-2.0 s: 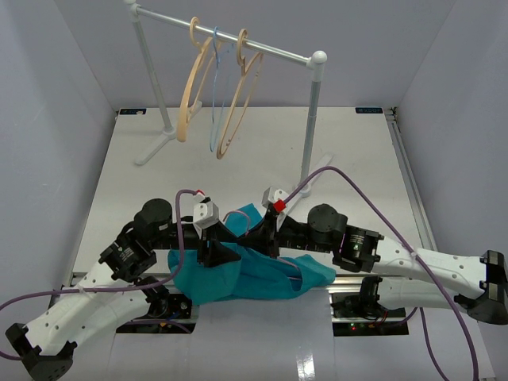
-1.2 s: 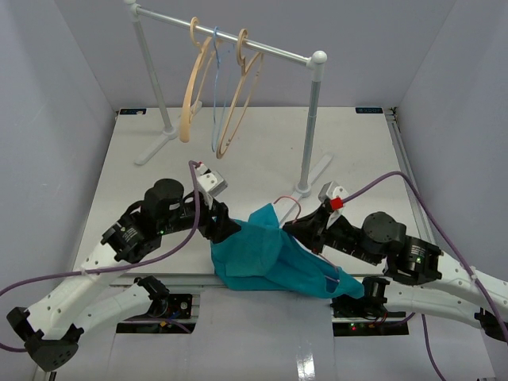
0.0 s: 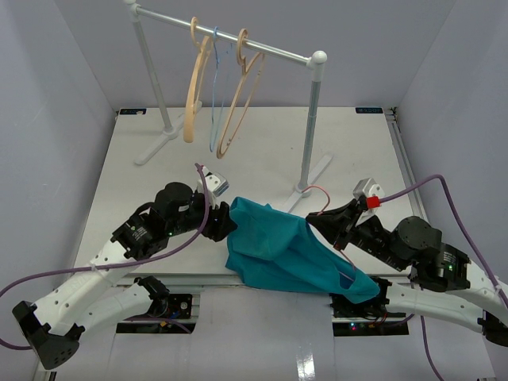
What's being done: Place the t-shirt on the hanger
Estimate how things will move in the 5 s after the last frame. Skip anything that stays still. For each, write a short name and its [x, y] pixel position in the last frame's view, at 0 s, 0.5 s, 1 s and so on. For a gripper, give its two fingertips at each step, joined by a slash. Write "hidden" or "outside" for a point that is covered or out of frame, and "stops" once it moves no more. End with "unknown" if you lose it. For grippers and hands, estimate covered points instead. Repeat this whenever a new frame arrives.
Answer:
teal t-shirt: [289, 253] [291, 252] [284, 249] [283, 252] [278, 243] [276, 242] [278, 246] [279, 249] [276, 249] [274, 250] [274, 253]
pink wire hanger: [309, 238] [312, 241] [305, 248] [296, 240] [289, 217] [288, 216] [291, 221] [291, 226] [285, 227] [277, 227] [268, 226]
robot's left gripper: [224, 214]/[237, 226] [225, 202]/[225, 202] [216, 179]/[216, 179] [203, 178]/[226, 189] [199, 190]/[216, 207] [212, 200]/[227, 218] [223, 203]/[227, 208] [219, 200]/[219, 200] [208, 193]/[208, 193] [188, 177]/[204, 186] [202, 191]/[214, 213]
robot's right gripper: [306, 216]/[307, 215] [311, 220]/[312, 219] [307, 234]/[308, 234] [294, 227]/[294, 227] [287, 194]/[287, 193] [286, 196]/[286, 195] [291, 201]/[291, 200] [292, 207]/[293, 206] [282, 219]/[282, 219] [269, 208]/[269, 208] [261, 210]/[261, 209]

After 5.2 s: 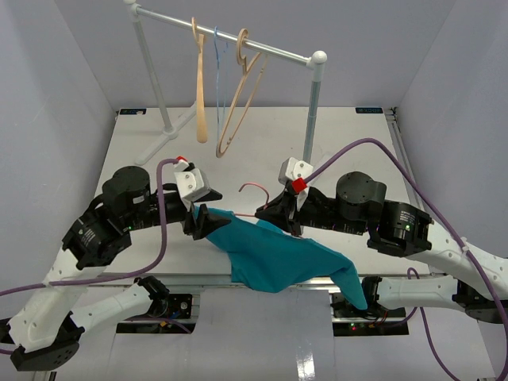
teal t-shirt: [275, 254] [269, 256] [265, 258] [261, 259] [257, 259] [261, 258] [271, 257] [278, 246] [273, 214] [268, 183] [267, 159]
pink wire hanger: [264, 225] [259, 231] [258, 236] [256, 240] [254, 242] [254, 238] [264, 228] [276, 208] [276, 167] [276, 126] [276, 95]
robot's left gripper: [223, 197]/[231, 220] [234, 213]/[237, 237] [237, 239]/[237, 239] [231, 244]/[231, 244] [231, 245]/[231, 246] [231, 243]/[231, 243] [224, 189]/[239, 216] [192, 169]/[219, 180] [199, 177]/[224, 186] [192, 181]/[217, 191] [187, 186]/[212, 196]
robot's right gripper: [255, 213]/[256, 212] [251, 219]/[251, 218] [253, 224]/[253, 223] [275, 243]/[279, 216] [284, 262]/[286, 236] [291, 247]/[291, 246] [300, 249]/[300, 248] [317, 224]/[317, 224] [299, 171]/[300, 171] [276, 133]/[277, 133] [282, 114]/[283, 114]

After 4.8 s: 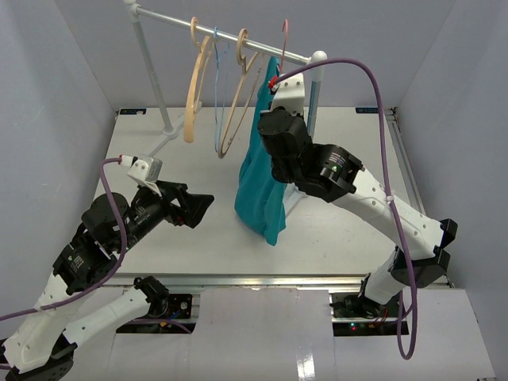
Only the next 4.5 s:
teal t-shirt: [265, 163] [271, 152] [271, 151] [273, 148] [273, 148] [270, 155] [271, 153] [271, 152] [270, 153] [264, 154]
robot's left gripper: [188, 185]/[213, 195] [188, 190]/[212, 201] [188, 192]/[213, 202] [188, 193]/[213, 202] [189, 193]/[214, 203] [213, 191]/[234, 204] [253, 197]/[268, 210] [268, 199]/[281, 210] [237, 181]/[237, 181] [203, 171]/[229, 174]
robot's right gripper: [281, 118]/[282, 118] [275, 111]/[276, 111] [271, 120]/[272, 120] [277, 123]/[278, 123] [272, 119]/[287, 119] [276, 123]/[312, 122] [306, 157]/[340, 151] [308, 190]/[339, 182] [310, 197]/[340, 188] [310, 204]/[337, 196]

